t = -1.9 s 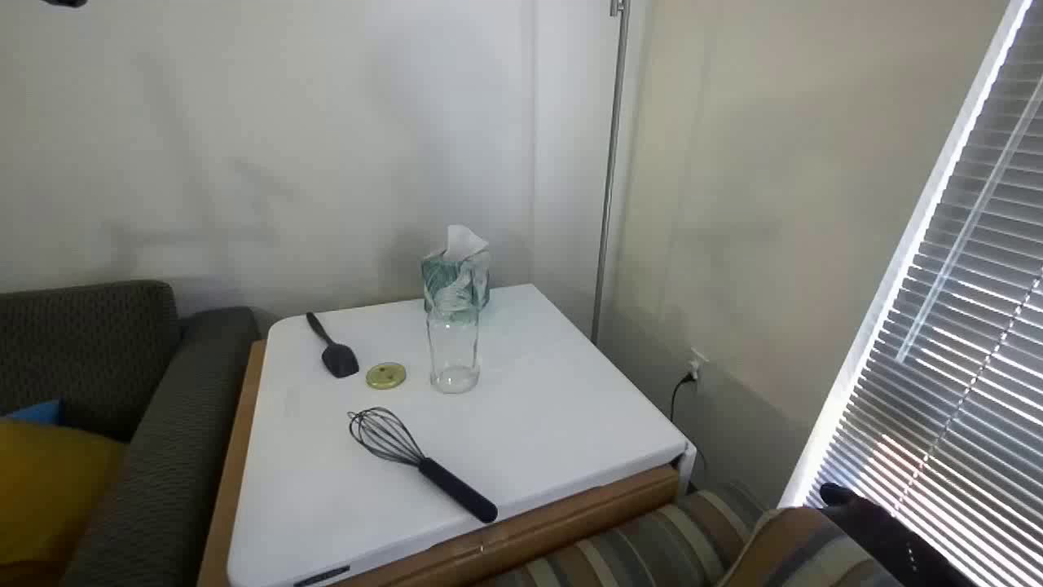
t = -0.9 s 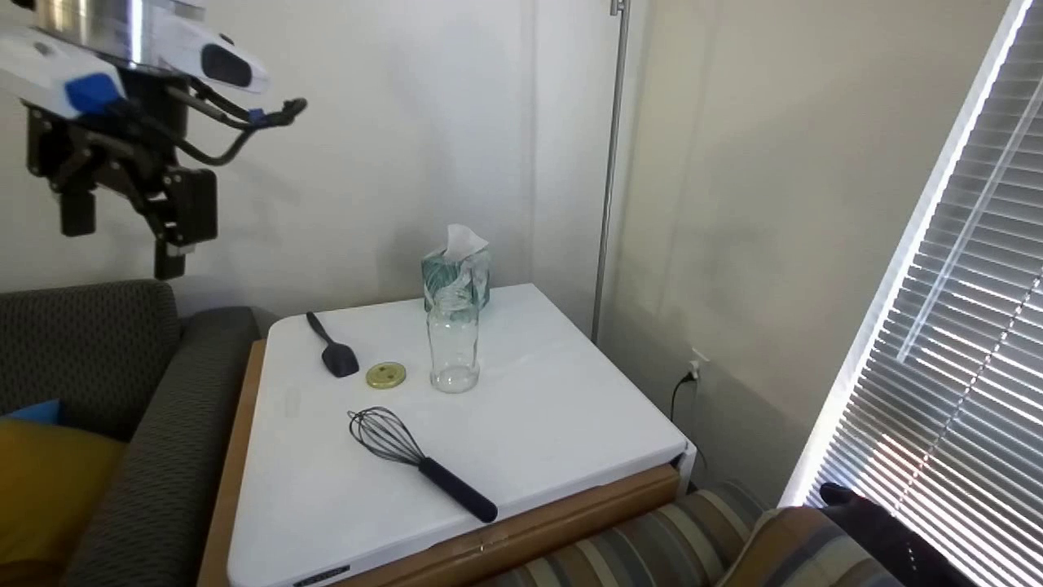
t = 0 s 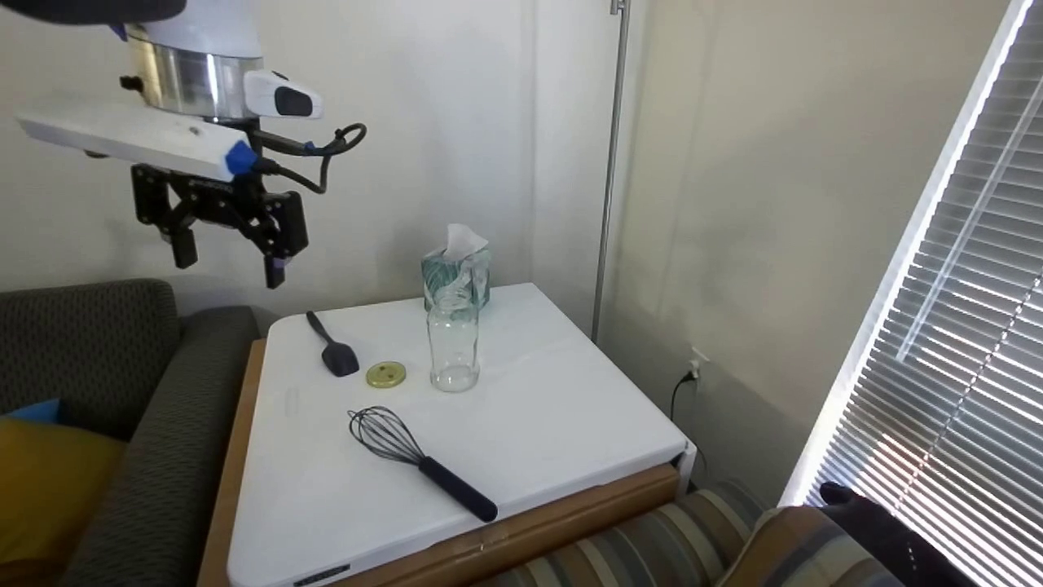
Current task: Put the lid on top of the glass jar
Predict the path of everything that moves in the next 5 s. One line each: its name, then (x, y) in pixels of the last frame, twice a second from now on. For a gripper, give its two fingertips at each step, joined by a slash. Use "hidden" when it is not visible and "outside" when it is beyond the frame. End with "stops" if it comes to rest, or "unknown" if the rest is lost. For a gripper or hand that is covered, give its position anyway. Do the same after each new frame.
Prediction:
gripper: (274, 281)/(192, 264) (315, 291)/(240, 284) (331, 293)/(259, 295) (378, 294)/(318, 307) (410, 281)/(357, 295) (408, 301)/(357, 313) (399, 312)/(349, 326) (394, 323)/(343, 337) (392, 342)/(342, 357) (396, 354)/(347, 371) (409, 368)/(360, 383)

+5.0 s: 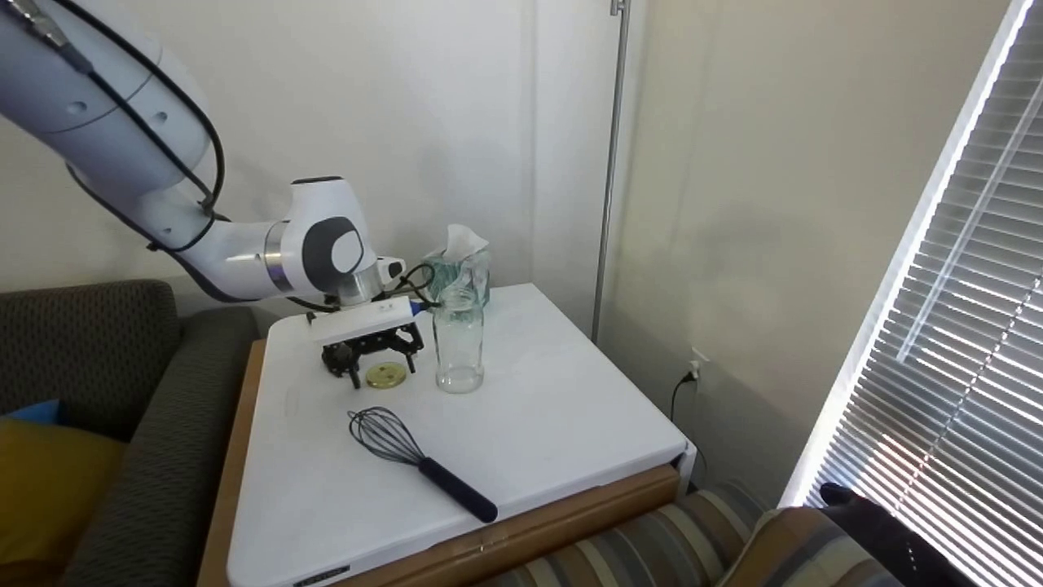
gold jar lid: (386, 375) (389, 373) (389, 373) (389, 373) (390, 373) (391, 373) (391, 373) (387, 373) (387, 364) (388, 339) (391, 303)
gripper: (409, 368)/(360, 383) (420, 369)/(371, 381) (416, 364)/(367, 373) (406, 364)/(357, 371) (410, 364)/(361, 371) (420, 360)/(372, 365) (417, 367)/(370, 369) (407, 367)/(372, 367) (407, 366)/(372, 366) (409, 337)/(374, 338) (411, 296)/(377, 300)

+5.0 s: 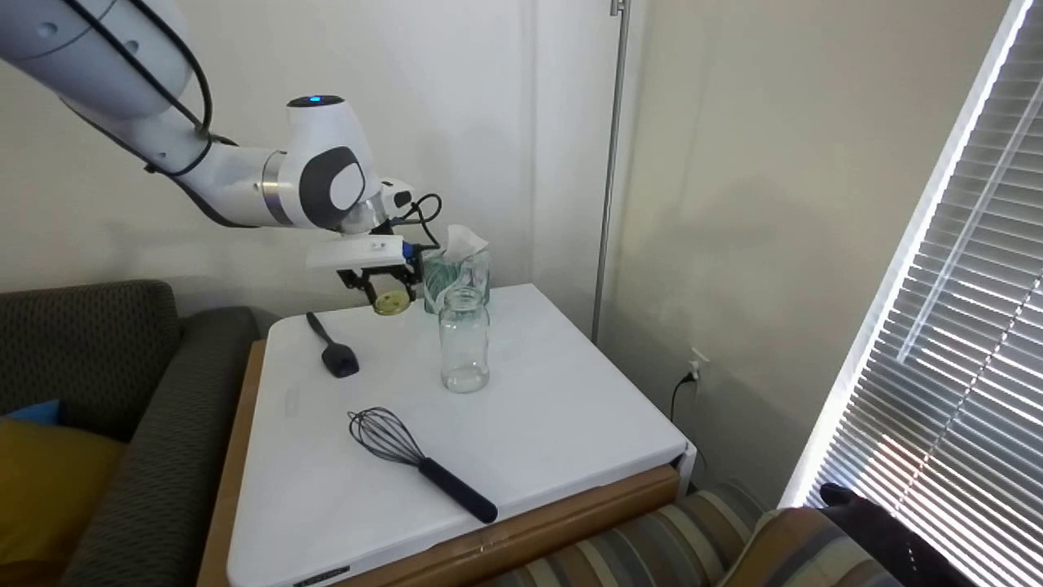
gold jar lid: (391, 303) (409, 271) (432, 259) (445, 260) (451, 269) (456, 279) (458, 286) (460, 291) (462, 293) (463, 293) (449, 296)
gripper: (411, 296)/(377, 300) (428, 262)/(393, 269) (450, 244)/(416, 255) (473, 248)/(438, 260) (495, 262)/(458, 268) (481, 275)/(443, 276) (477, 282)/(439, 282) (483, 290)/(445, 291) (483, 289)/(445, 290) (485, 290)/(447, 291) (476, 293)/(437, 293)

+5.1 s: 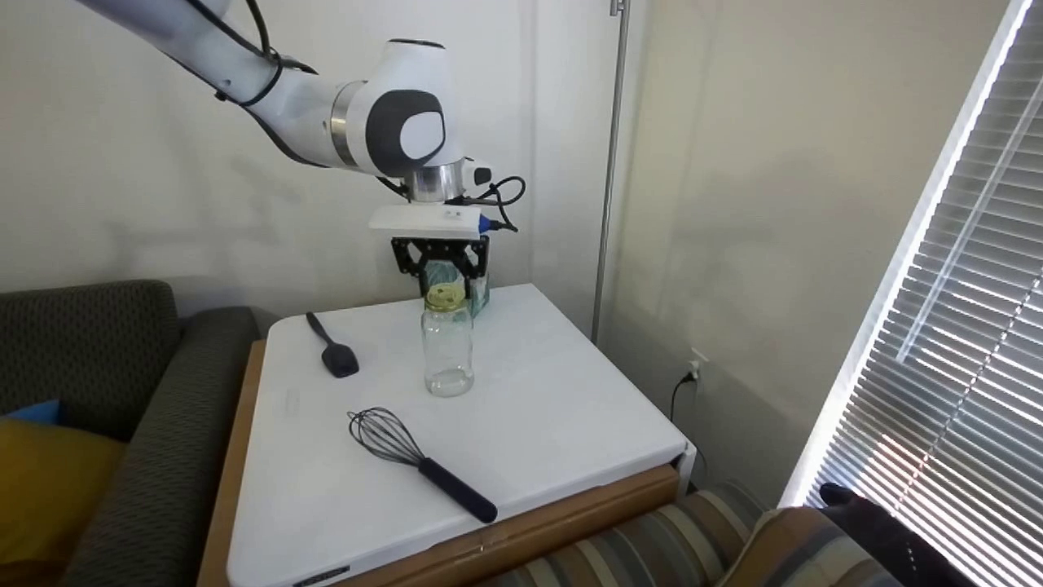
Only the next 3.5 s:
gold jar lid: (445, 297) (429, 303) (426, 307) (419, 308) stops
clear glass jar: (448, 346) (433, 353) (430, 356) (424, 359) stops
gripper: (468, 294)/(430, 294) (453, 303)/(412, 301) (450, 304)/(409, 307) (444, 305)/(402, 310) (446, 325)/(390, 330) (454, 312)/(399, 317) (446, 275)/(391, 274) (444, 230)/(388, 228)

